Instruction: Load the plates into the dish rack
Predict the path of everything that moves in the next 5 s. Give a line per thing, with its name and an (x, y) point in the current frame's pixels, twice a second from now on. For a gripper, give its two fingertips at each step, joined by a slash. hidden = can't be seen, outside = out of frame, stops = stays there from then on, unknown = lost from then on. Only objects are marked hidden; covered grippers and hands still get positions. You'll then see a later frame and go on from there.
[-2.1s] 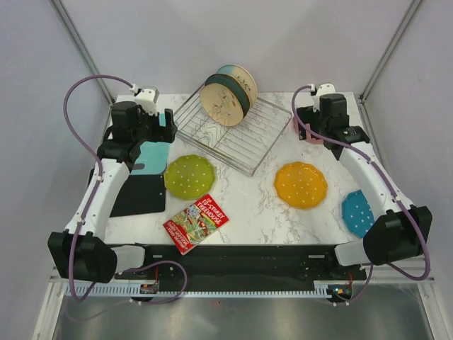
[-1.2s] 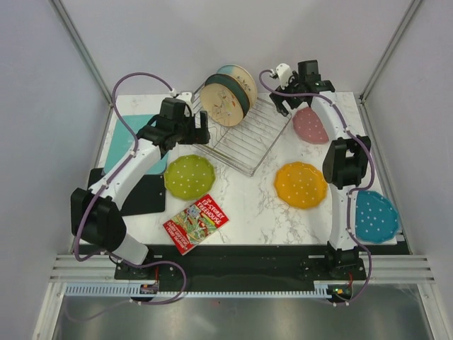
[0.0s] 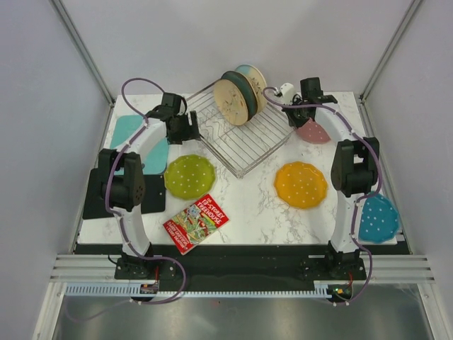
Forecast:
wire dish rack: (239, 127) (245, 126) (248, 123) (253, 120) (260, 118) stops
pink dotted plate: (315, 125) (315, 125) (315, 125) (315, 125) (316, 125) (316, 125) (316, 125) (316, 124) (320, 127) (326, 135) (333, 144)
robot's left gripper: (183, 143)/(201, 139) (189, 128)/(206, 125) (192, 114)/(208, 113) (199, 113)/(216, 112) (203, 116)/(221, 116) (180, 119)/(199, 115) (178, 137)/(198, 137) (176, 139)/(196, 143) (179, 137)/(199, 143) (184, 133)/(203, 137) (188, 133)/(207, 135)
robot's right gripper: (291, 125)/(291, 125) (296, 138)/(296, 138) (282, 151)/(285, 148) (290, 150)/(293, 148) (291, 149)/(301, 144) (318, 120)/(333, 121) (332, 124)/(343, 128) (332, 123)/(341, 127) (337, 125)/(337, 125) (350, 142)/(350, 142) (360, 141)/(360, 141)

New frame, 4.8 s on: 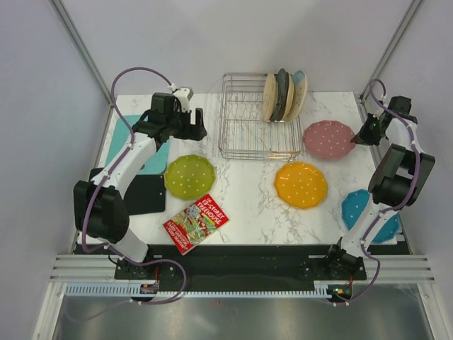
pink dotted plate: (329, 140) (339, 150) (322, 141) (297, 136) (286, 138) (277, 145) (273, 145) (273, 147) (282, 111) (264, 83) (258, 75)
robot's left gripper: (186, 130)/(206, 133) (200, 136)/(217, 136) (232, 140)/(242, 139) (255, 141)/(265, 140) (268, 141)/(270, 140) (261, 145)/(262, 145) (258, 145)/(259, 144) (256, 144)/(260, 143) (201, 102)/(203, 102) (212, 127)/(212, 127) (205, 135)/(205, 135)
robot's right gripper: (354, 142)/(354, 142) (365, 150)/(365, 150) (351, 138)/(351, 138) (322, 129)/(322, 129) (309, 130)/(309, 130) (297, 135)/(306, 135) (288, 146)/(293, 147) (285, 146)/(287, 146) (298, 122)/(302, 122) (268, 85)/(275, 84) (262, 80)/(268, 79)

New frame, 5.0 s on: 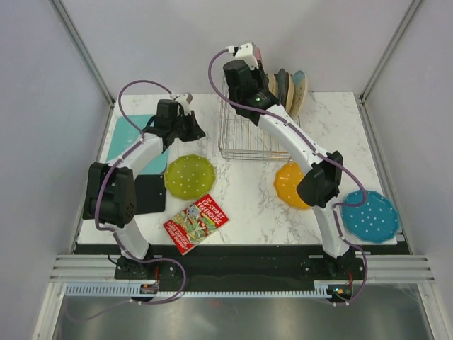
pink dotted plate: (258, 74) (258, 83) (261, 88) (260, 91) (260, 95) (265, 97) stops
green dotted plate: (190, 176) (190, 176) (190, 176) (190, 176) (190, 176) (190, 176) (190, 176) (190, 176) (193, 173) (186, 163) (187, 170)
robot's left gripper: (204, 134)/(204, 134) (203, 138)/(203, 138) (203, 143)/(203, 143) (203, 143)/(203, 143) (204, 144)/(204, 144) (188, 147)/(201, 146) (163, 161)/(177, 160) (165, 167)/(173, 167) (172, 168)/(172, 168) (165, 155)/(165, 155) (170, 162)/(170, 162)
robot's right gripper: (263, 79)/(268, 78) (261, 85)/(266, 84) (264, 89)/(269, 88) (262, 92)/(267, 91) (260, 98)/(265, 97) (261, 84)/(279, 83) (235, 162)/(254, 159) (227, 185)/(242, 186) (215, 184)/(230, 186) (214, 182)/(229, 184) (211, 179)/(226, 181)

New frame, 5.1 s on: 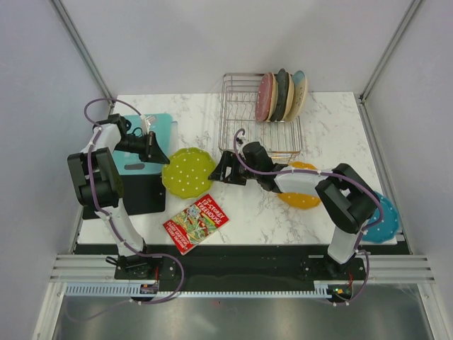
green dotted plate: (188, 173) (190, 174) (206, 153) (240, 81) (254, 86) (255, 86) (253, 89) (252, 90) (251, 92) (252, 95) (256, 97)
robot's left gripper: (170, 162)/(170, 162) (172, 163)/(172, 163) (157, 151)/(170, 149) (132, 147)/(151, 141) (134, 153)/(153, 147) (137, 155)/(155, 150) (137, 156)/(155, 151) (139, 157)/(157, 152) (141, 159)/(158, 153) (141, 160)/(159, 154) (154, 164)/(173, 159)
robot's right gripper: (210, 178)/(224, 181) (201, 173)/(205, 174) (214, 155)/(218, 155) (247, 72)/(254, 72) (256, 85)/(262, 85) (261, 79)/(266, 79) (258, 86)/(263, 86) (263, 82)/(268, 82) (262, 82)/(267, 82) (255, 92)/(260, 92) (258, 87)/(274, 86)

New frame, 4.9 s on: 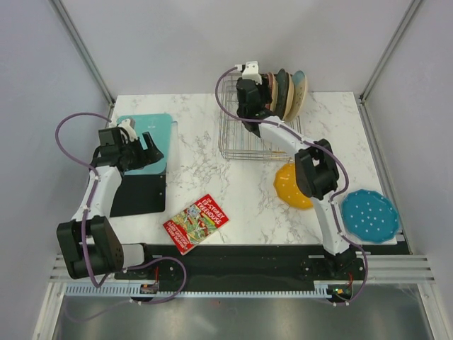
orange dotted plate: (301, 185) (301, 185) (301, 185) (301, 185) (305, 191) (310, 203) (331, 165) (327, 115) (264, 79) (254, 77) (246, 86)
robot's left gripper: (145, 161)/(163, 155) (218, 192)/(232, 196) (255, 193)/(269, 192) (272, 193)/(283, 191) (282, 200)/(282, 200) (284, 203)/(284, 203) (252, 194)/(268, 197) (218, 176)/(234, 183) (180, 159)/(201, 162) (169, 162)/(189, 163) (169, 165)/(189, 166)
robot's right gripper: (256, 88)/(270, 87) (297, 106)/(325, 105) (318, 169)/(336, 171) (314, 177)/(327, 179) (312, 189)/(320, 190) (314, 203)/(315, 204) (334, 167)/(336, 165) (346, 116)/(352, 112) (273, 79)/(280, 77) (257, 78)/(263, 78) (250, 84)/(255, 83)

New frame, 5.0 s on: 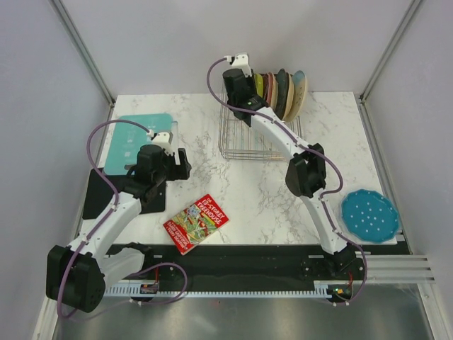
wire dish rack: (260, 118) (260, 118) (260, 118) (260, 118) (260, 118) (260, 118) (260, 118) (267, 119) (275, 119) stops
pink dotted plate: (265, 97) (265, 97) (265, 97) (265, 97) (265, 97) (265, 97) (265, 97) (270, 98) (278, 99) stops
green dotted plate: (256, 97) (256, 97) (256, 97) (256, 97) (256, 97) (256, 97) (256, 97) (261, 98) (269, 99) stops
orange dotted plate: (245, 86) (245, 89) (246, 89) (246, 94) (249, 97) (249, 97) (250, 97) (254, 98) (261, 99) stops
robot's left gripper: (169, 165)/(189, 166) (169, 166)/(189, 166) (179, 157)/(198, 157) (193, 138)/(210, 136) (203, 120)/(219, 119) (213, 122)/(225, 120) (222, 125)/(233, 125) (228, 127)/(230, 127) (236, 128)/(246, 131) (208, 138)/(229, 143) (213, 177)/(228, 182)
robot's right gripper: (249, 85)/(255, 84) (250, 86)/(255, 85) (252, 86)/(257, 85) (249, 92)/(255, 91) (251, 83)/(268, 82) (326, 97)/(346, 99) (299, 132)/(315, 132) (304, 140)/(304, 140) (313, 143)/(315, 143) (326, 139)/(348, 139) (349, 201)/(349, 201)

